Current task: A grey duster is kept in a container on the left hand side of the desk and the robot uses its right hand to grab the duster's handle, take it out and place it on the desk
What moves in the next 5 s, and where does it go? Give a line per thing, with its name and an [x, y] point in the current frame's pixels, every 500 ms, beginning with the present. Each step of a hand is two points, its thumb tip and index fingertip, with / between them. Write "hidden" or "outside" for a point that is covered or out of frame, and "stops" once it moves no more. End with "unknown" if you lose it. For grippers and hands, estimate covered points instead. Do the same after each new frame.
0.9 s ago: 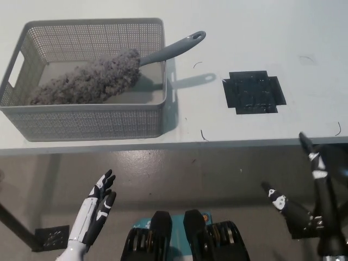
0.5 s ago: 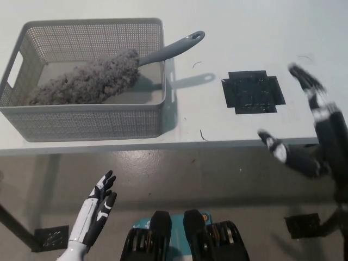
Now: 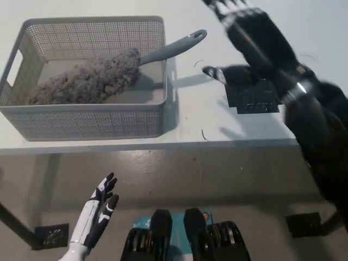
grey fluffy duster: [103, 73] [103, 73] [103, 73] [103, 73] [103, 73] [103, 73] [103, 73] [102, 71] [96, 61] [99, 52] [136, 0]
left robot hand: [117, 195]/[113, 173] [123, 198]/[118, 173] [126, 198]/[119, 172] [127, 199]/[119, 173] [130, 201]/[122, 174] [133, 203]/[127, 176] [136, 204]/[129, 176] [138, 206]/[131, 177] [141, 207]/[134, 178] [145, 207]/[137, 178] [146, 206]/[139, 178]
right robot hand: [203, 70]/[200, 0] [208, 52]/[191, 0] [222, 65]/[209, 14] [214, 55]/[202, 2] [207, 62]/[195, 11] [200, 67]/[186, 18] [189, 51]/[172, 2] [184, 58]/[169, 15] [188, 63]/[183, 46] [191, 63]/[184, 42] [196, 48]/[195, 32]

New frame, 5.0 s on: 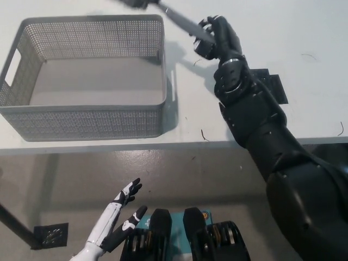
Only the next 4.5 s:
grey fluffy duster: [136, 0] hidden [237, 46] stops
left robot hand: [146, 206]/[139, 178] [149, 207]/[141, 178] [139, 208]/[130, 180] [132, 210]/[125, 183] [127, 212]/[124, 188] [124, 212]/[125, 190] [125, 211]/[127, 188] [125, 208]/[126, 183] [124, 209]/[124, 184] [123, 212]/[122, 187]
right robot hand: [196, 48]/[195, 32] [240, 2]/[243, 0] [298, 42]/[296, 34] [326, 67]/[316, 61] [297, 127]/[310, 92] [258, 210]/[300, 145] [247, 246]/[283, 188] [240, 238]/[269, 185] [236, 236]/[263, 181] [234, 238]/[261, 183]

